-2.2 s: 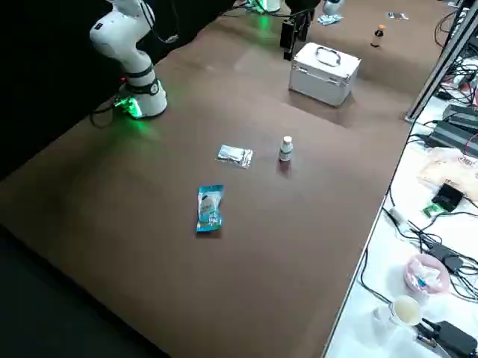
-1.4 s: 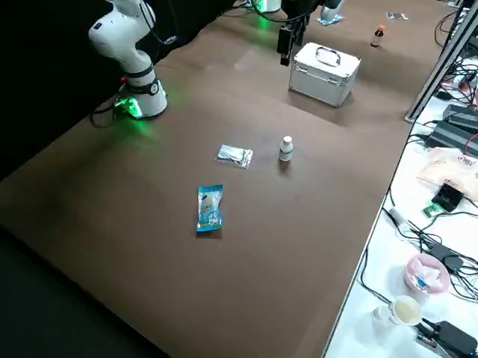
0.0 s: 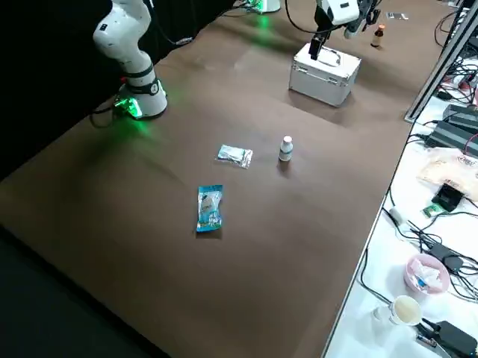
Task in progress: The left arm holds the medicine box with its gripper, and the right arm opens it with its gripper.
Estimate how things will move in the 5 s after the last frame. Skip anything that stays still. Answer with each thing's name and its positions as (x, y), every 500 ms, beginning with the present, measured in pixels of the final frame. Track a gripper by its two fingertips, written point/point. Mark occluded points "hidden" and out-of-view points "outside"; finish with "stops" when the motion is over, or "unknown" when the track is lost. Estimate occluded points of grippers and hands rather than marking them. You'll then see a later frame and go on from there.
left gripper: (314, 59)/(327, 41) (317, 56)/(330, 40) (320, 54)/(333, 39) (319, 54)/(333, 40) (319, 55)/(333, 42) (319, 56)/(333, 42) (320, 56)/(334, 43) (321, 57)/(334, 44) (323, 57)/(334, 46) (325, 56)/(332, 48) (326, 55)/(330, 51)
right gripper: (348, 24)/(363, 31) (338, 33)/(354, 42) (329, 42)/(345, 52) (327, 44)/(344, 54) (326, 46)/(342, 55) stops

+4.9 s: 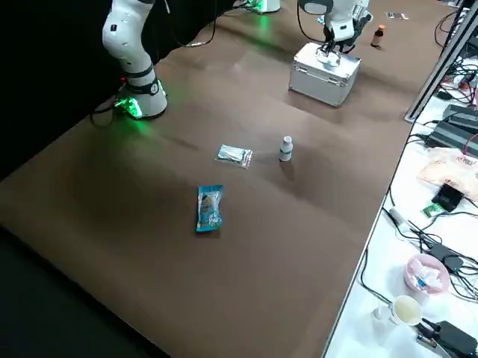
left gripper: (326, 55)/(330, 51) (326, 54)/(330, 50) (326, 53)/(330, 49) (326, 52)/(329, 48) (323, 52)/(327, 48) (321, 52)/(325, 48) (319, 53)/(323, 50) (316, 57)/(320, 53) (314, 62)/(318, 58) (312, 67)/(315, 63) (309, 73)/(314, 66)

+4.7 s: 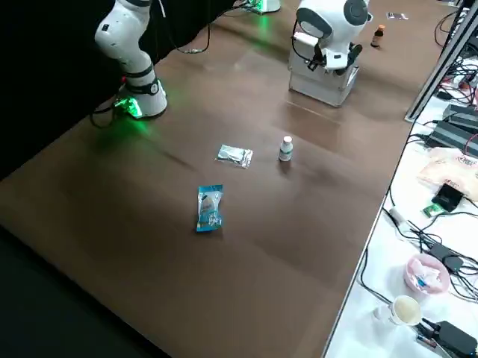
left gripper: (311, 69)/(314, 65) (307, 77)/(314, 67) (304, 84)/(314, 70) (300, 91)/(314, 72) (287, 84)/(303, 64) (275, 77)/(293, 56) (269, 67)/(288, 45) (268, 63)/(287, 41) stops
right gripper: (327, 48)/(344, 57) (327, 48)/(344, 57) (327, 48)/(344, 57) (327, 48)/(344, 57) (328, 48)/(347, 57) (329, 47)/(349, 57) (333, 35)/(351, 45) outside outside outside outside

